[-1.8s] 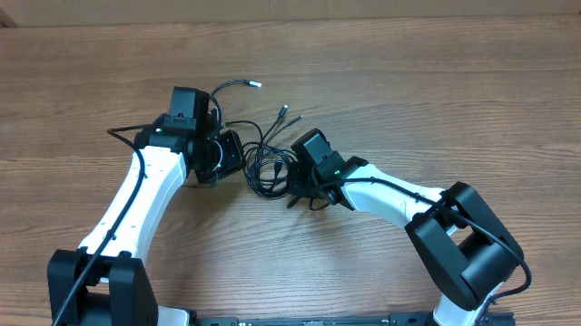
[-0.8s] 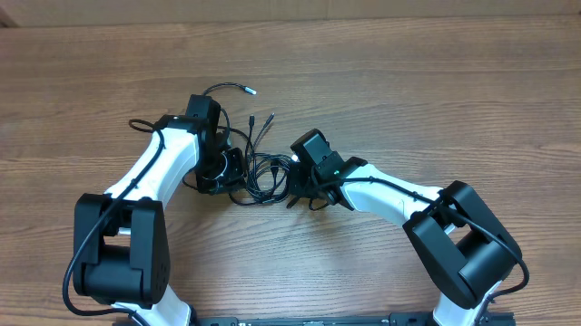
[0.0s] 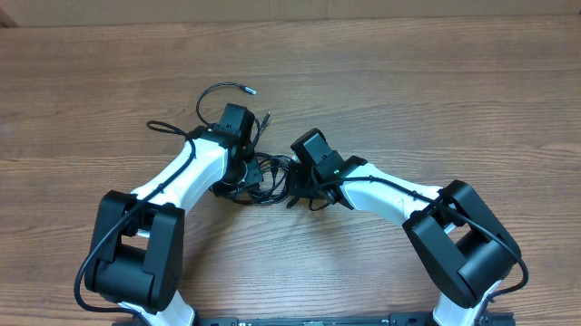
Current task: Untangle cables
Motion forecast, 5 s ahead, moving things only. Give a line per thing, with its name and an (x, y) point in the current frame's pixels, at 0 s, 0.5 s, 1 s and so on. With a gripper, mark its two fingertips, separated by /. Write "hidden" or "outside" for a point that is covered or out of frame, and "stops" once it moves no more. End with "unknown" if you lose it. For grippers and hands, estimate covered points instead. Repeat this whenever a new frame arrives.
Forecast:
tangled black cables: (260, 162) (260, 162) (260, 162) (257, 164) (261, 160) (266, 156) (270, 155) stops
robot's left gripper: (240, 188)/(250, 185) (244, 191)/(244, 191) (242, 182)/(242, 182) (235, 175)/(235, 175) (243, 151)/(243, 151) (239, 159)/(239, 159) (197, 187)/(210, 179) (236, 178)/(247, 172) (262, 184)/(272, 176) (262, 166)/(262, 166) (234, 183)/(236, 181)
robot's right gripper: (291, 185)/(293, 185) (291, 185)/(293, 185) (292, 185)/(294, 185) (292, 184)/(294, 185) (293, 181)/(295, 181) (304, 171)/(306, 171) (320, 160)/(323, 160) stops

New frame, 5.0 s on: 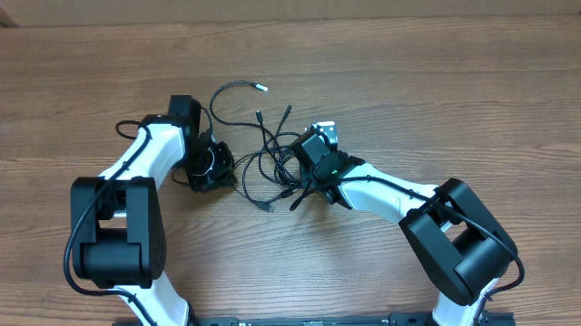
tangled black cables: (271, 156) (269, 157) (266, 158) (263, 158) (264, 157) (270, 154) (293, 157) (321, 158) (328, 157) (325, 153) (321, 151)
robot's left gripper: (234, 183)/(236, 181) (231, 191)/(234, 189) (222, 175)/(245, 164) (181, 179)/(215, 157) (179, 179)/(214, 157) (179, 179)/(213, 157) (179, 179)/(213, 157) (206, 165)/(232, 152) (294, 153)/(311, 157) (315, 150)/(331, 154) (317, 151)/(318, 151)
robot's right gripper: (318, 162)/(320, 162) (316, 165)/(319, 165) (277, 166)/(296, 162) (266, 185)/(283, 180) (273, 186)/(273, 186) (278, 139)/(278, 139) (289, 133)/(289, 133) (331, 139)/(331, 139) (337, 136)/(337, 136) (328, 132)/(328, 132) (324, 126)/(324, 126)

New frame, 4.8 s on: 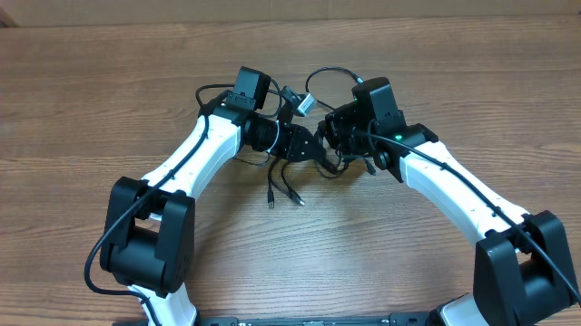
tangled black cables: (321, 149) (320, 155) (318, 161) stops
robot's left gripper: (320, 151)/(324, 152) (305, 164)/(305, 164) (308, 177)/(308, 177) (309, 182)/(309, 183) (310, 181)/(311, 186) (311, 174)/(314, 181) (315, 176)/(316, 179) (307, 165)/(311, 170) (321, 164)/(323, 167) (319, 165)/(322, 169) (314, 162)/(317, 165)
robot's right gripper: (322, 128)/(322, 128) (334, 123)/(343, 134) (338, 147)/(346, 157) (329, 140)/(339, 157) (324, 160)/(325, 162) stops

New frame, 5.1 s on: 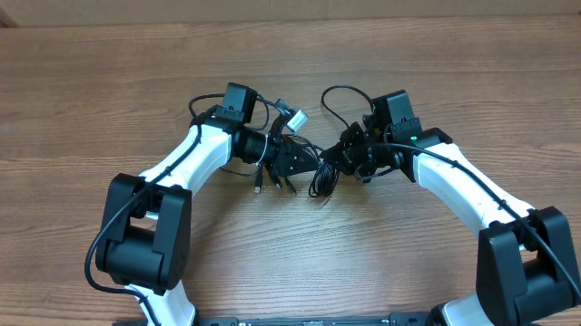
robot's left gripper: (314, 162)/(318, 166) (317, 168)/(320, 171) (316, 168)/(321, 172) (320, 173)/(325, 176) (319, 174)/(322, 176) (315, 174)/(316, 175) (304, 162)/(306, 164) (308, 164)/(312, 166) (309, 161)/(313, 162) stops
robot's right gripper: (323, 158)/(324, 159) (323, 158)/(324, 159) (323, 158)/(324, 159) (323, 158)/(324, 159) (323, 158)/(324, 159) (323, 157)/(325, 158) (321, 153)/(326, 159) (317, 162)/(330, 169) (317, 168)/(328, 166) (308, 187)/(316, 177) (305, 183)/(312, 174)

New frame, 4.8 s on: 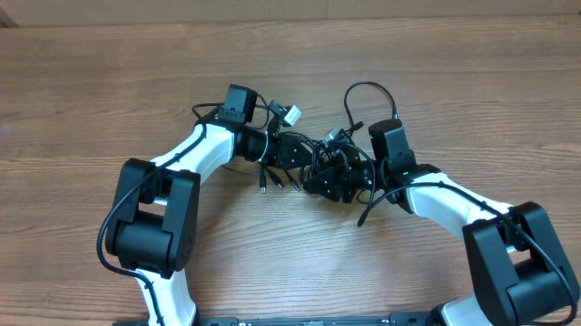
tangled black cables: (319, 157) (318, 158) (318, 159) (317, 159) (317, 161) (317, 165) (317, 166) (315, 166) (314, 166) (313, 166) (308, 168)
robot's left gripper: (310, 160)/(315, 160) (311, 159)/(315, 160) (313, 157)/(317, 158) (309, 161)/(316, 161) (295, 159)/(304, 160) (301, 166)/(312, 170) (310, 171)/(319, 176) (310, 173)/(317, 176) (304, 175)/(304, 175) (296, 158)/(296, 158) (281, 147)/(281, 147)
robot's right gripper: (306, 184)/(312, 174) (307, 180)/(311, 175) (310, 178)/(310, 177) (305, 174)/(305, 174) (313, 172)/(313, 172) (312, 174)/(312, 174) (312, 175)/(312, 175) (312, 175)/(312, 175) (316, 171)/(316, 171) (336, 170)/(336, 170) (342, 170)/(342, 170)

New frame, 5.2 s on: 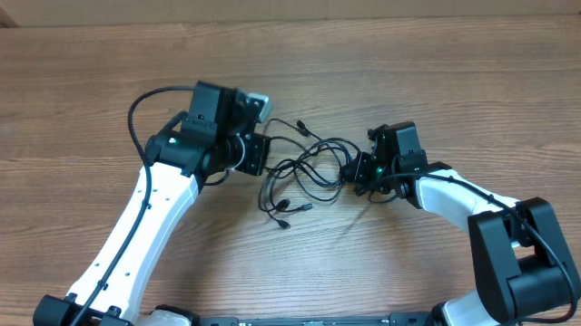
tangled black cables: (306, 169) (295, 174) (298, 170) stops
robot's left gripper: (263, 150)/(263, 150) (195, 155)/(199, 153) (174, 154)/(188, 146) (254, 150)/(277, 148) (262, 137)/(298, 146) (273, 139)/(291, 162) (290, 150)/(298, 167) (299, 140)/(310, 158) (297, 145)/(305, 160) (301, 150)/(301, 150) (295, 142)/(304, 158)

